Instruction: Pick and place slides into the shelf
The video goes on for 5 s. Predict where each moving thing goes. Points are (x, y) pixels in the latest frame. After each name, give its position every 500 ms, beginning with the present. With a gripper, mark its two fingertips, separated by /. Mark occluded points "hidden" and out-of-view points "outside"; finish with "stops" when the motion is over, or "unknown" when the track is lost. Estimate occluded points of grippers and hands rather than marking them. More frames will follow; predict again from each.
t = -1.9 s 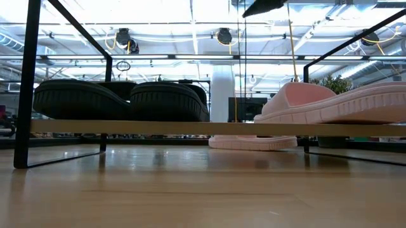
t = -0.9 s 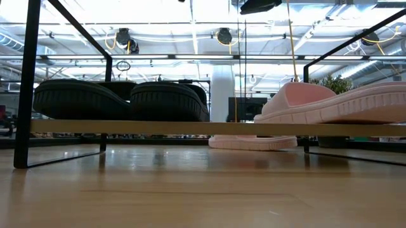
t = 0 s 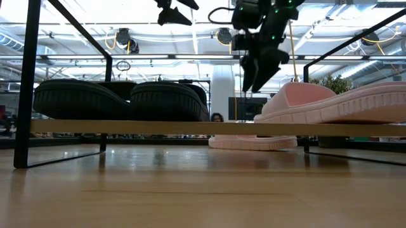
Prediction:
pink slide: (252, 139) (252, 139) (251, 139) (251, 139) (250, 139) (244, 107) (239, 74) (233, 42) (213, 23) (225, 29) (238, 41)
robot's left gripper: (192, 24)/(198, 10) (190, 26)/(196, 12) (190, 26)/(196, 13) (189, 27)/(195, 15) (188, 28)/(194, 15) (189, 27)/(194, 16) (183, 33)/(189, 23) (178, 38)/(185, 28) (174, 41)/(181, 32) (171, 43)/(178, 35) (172, 43)/(177, 35)
robot's right gripper: (252, 90)/(244, 90) (249, 114)/(240, 109) (239, 121)/(232, 114) (242, 125)/(234, 118) (243, 138)/(236, 130) (240, 132)/(238, 129) (243, 107)/(243, 107) (229, 47)/(229, 47) (222, 24)/(222, 24) (240, 34)/(240, 34) (247, 64)/(247, 64)

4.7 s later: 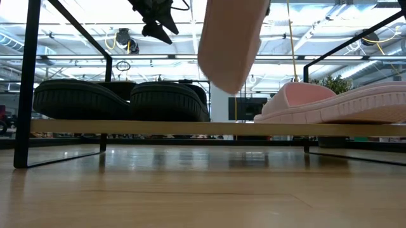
pink slide: (232, 37) (242, 43) (241, 52) (240, 60) (241, 68) (246, 75) (250, 82) (253, 87) (255, 87) (257, 90) (260, 98)
pink slide: (343, 104) (343, 104) (335, 106) (327, 108) (323, 110) (325, 110) (327, 110) stops
black slide: (91, 101) (91, 101) (100, 103) (109, 105) (116, 106) (120, 107) (123, 107) stops
black slide: (169, 102) (169, 102) (172, 104) (174, 106) (177, 107) (182, 108) (187, 108) (190, 108) stops
wooden shelf with black metal frame: (219, 108) (219, 108) (220, 109) (221, 111) (223, 112) (226, 112) (229, 112) stops
robot's left gripper: (172, 43)/(178, 34) (172, 43)/(177, 35) (172, 43)/(177, 35) (175, 41)/(179, 32) (176, 40)/(181, 31) (176, 40)/(181, 31) (178, 38)/(182, 29) (178, 34)/(182, 23) (175, 24)/(178, 13) stops
robot's right gripper: (242, 51)/(242, 51) (244, 63)/(244, 63) (249, 92)/(249, 92) (251, 100)/(251, 100) (237, 86)/(237, 86) (242, 95)/(242, 95) (251, 96)/(251, 96) (264, 94)/(264, 94) (256, 96)/(256, 96) (256, 98)/(256, 98) (255, 101)/(255, 101)

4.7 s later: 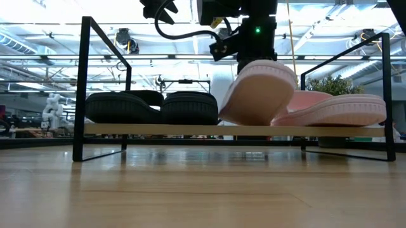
pink slide: (258, 93) (261, 102) (264, 107) (265, 109) (263, 110) (260, 109) stops
black slide: (126, 107) (127, 108) (132, 108) (135, 108) (128, 107) (123, 106) stops
robot's right gripper: (257, 100)/(257, 100) (254, 105)/(254, 105) (255, 110)/(255, 110) (253, 112)/(254, 111) (246, 115)/(248, 113) (243, 110)/(245, 110) (242, 106)/(245, 106) (242, 106)/(245, 106) (241, 105)/(246, 106) (243, 96)/(249, 101) (240, 66)/(248, 76)

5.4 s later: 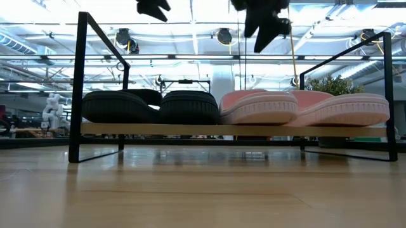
pink slide: (259, 108) (259, 108) (259, 108) (259, 108) (259, 108) (259, 108) (259, 108) (258, 108) (252, 107) (242, 106) (242, 106)
pink slide: (331, 110) (331, 110) (331, 110) (331, 110) (331, 110) (331, 110) (331, 110) (331, 109) (327, 109) (320, 108) (320, 108)
black slide: (123, 106) (123, 106) (123, 106) (123, 106) (123, 106) (123, 106) (123, 106) (122, 106) (114, 106) (102, 106) (102, 106)
black slide: (190, 108) (190, 108) (190, 108) (190, 108) (190, 108) (190, 108) (190, 108) (189, 108) (181, 108) (171, 107) (171, 107)
wooden shelf with black metal frame: (229, 112) (229, 112) (229, 112) (229, 112) (229, 112) (229, 112) (229, 112) (228, 112) (223, 112) (214, 111) (214, 111)
robot's left gripper: (168, 21)/(171, 11) (134, 7)/outside outside outside outside (150, 5)/outside (148, 1)/outside (149, 1)/outside (149, 1)/outside (149, 2)/outside outside
robot's right gripper: (246, 35)/(255, 50) (256, 19)/(265, 31) (279, 3)/(288, 15) (319, 14)/(328, 24) (345, 49)/(354, 55) (348, 50)/(356, 58) (349, 46)/(356, 57) (352, 51)/(358, 62) (358, 43)/(363, 58) (360, 34)/(364, 52) (376, 50)/(379, 58)

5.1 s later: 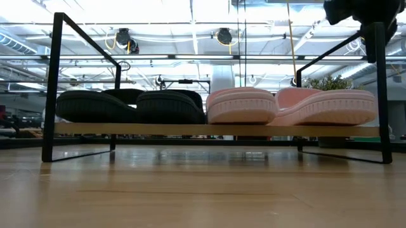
robot's left gripper: outside outside outside outside (72, 2)/outside (81, 55)/(57, 31) (79, 63)/(56, 39) (91, 60)/(70, 37) (97, 57)/(75, 36) stops
robot's right gripper: (371, 49)/(373, 57) (323, 0)/(327, 15) outside outside outside outside/(353, 1) outside/(338, 17) outside/(338, 17) outside/(339, 16) outside/(338, 25) outside/(340, 21)

